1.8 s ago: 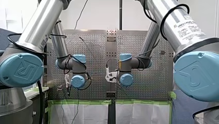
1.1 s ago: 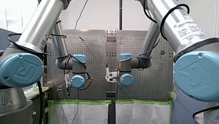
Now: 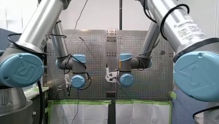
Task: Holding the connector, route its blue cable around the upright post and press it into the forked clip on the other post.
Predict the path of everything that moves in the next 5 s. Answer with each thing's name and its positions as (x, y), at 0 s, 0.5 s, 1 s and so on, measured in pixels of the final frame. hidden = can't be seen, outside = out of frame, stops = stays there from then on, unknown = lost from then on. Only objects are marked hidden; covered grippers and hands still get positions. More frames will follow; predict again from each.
blue cable with connector: (78, 95) (78, 95) (78, 95) (78, 96) (78, 96) (83, 97) (85, 96) (84, 91) (81, 83) (77, 75) (74, 69)
robot's left gripper: (86, 76) (86, 76) (86, 76) (87, 75) (87, 75) (93, 75) (94, 71) (92, 62) (87, 56) (81, 49) (78, 47)
robot's right gripper: (117, 73) (117, 73) (117, 73) (116, 75) (116, 79) (116, 79) (116, 78) (111, 70) (117, 63) (117, 49) (113, 34)

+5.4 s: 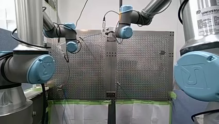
blue cable with connector: (71, 64) (69, 61) (69, 60) (68, 59) (68, 59) (68, 61) (69, 64) (71, 67) (72, 69) (73, 70) (75, 69)
robot's left gripper: (74, 42) (69, 37) (68, 31) (70, 30) (70, 29) (71, 33) (72, 38) (76, 45) (76, 49) stops
robot's right gripper: (109, 32) (107, 28) (105, 30) (106, 25) (105, 31) (105, 34) (105, 39) (107, 47) (111, 53) (118, 58) (126, 62)

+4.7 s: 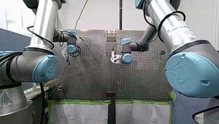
blue cable with connector: (74, 70) (76, 69) (81, 69) (87, 70) (89, 71) (89, 72) (88, 72) (88, 72) (87, 72) stops
robot's left gripper: (76, 49) (76, 49) (76, 49) (77, 49) (77, 49) (77, 49) (76, 49) (75, 50) (74, 51) (71, 54) (73, 61)
robot's right gripper: (121, 59) (129, 64) (137, 78) (148, 93) (149, 106) (144, 96) (139, 86) stops

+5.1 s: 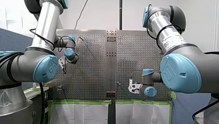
robot's left gripper: (74, 62) (75, 61) (73, 56) (73, 51) (72, 53) (73, 46) (73, 45) (73, 45) (70, 45) (66, 36) (63, 25)

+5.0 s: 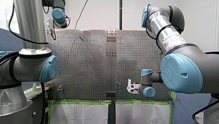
robot's left gripper: (63, 25) (69, 30) (72, 32) (72, 35) (70, 36) (69, 35) (68, 34) (69, 38) (71, 44) (75, 43) (75, 42)

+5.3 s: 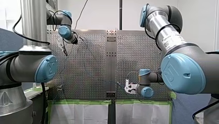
blue cable with connector: (84, 71) (84, 71) (84, 71) (84, 67) (85, 63) (85, 60) (85, 65) (85, 68) (84, 70) stops
robot's left gripper: (75, 42) (75, 40) (74, 37) (73, 28) (76, 24) (76, 20) (78, 27) (78, 31) (78, 35) (76, 36) (75, 38)

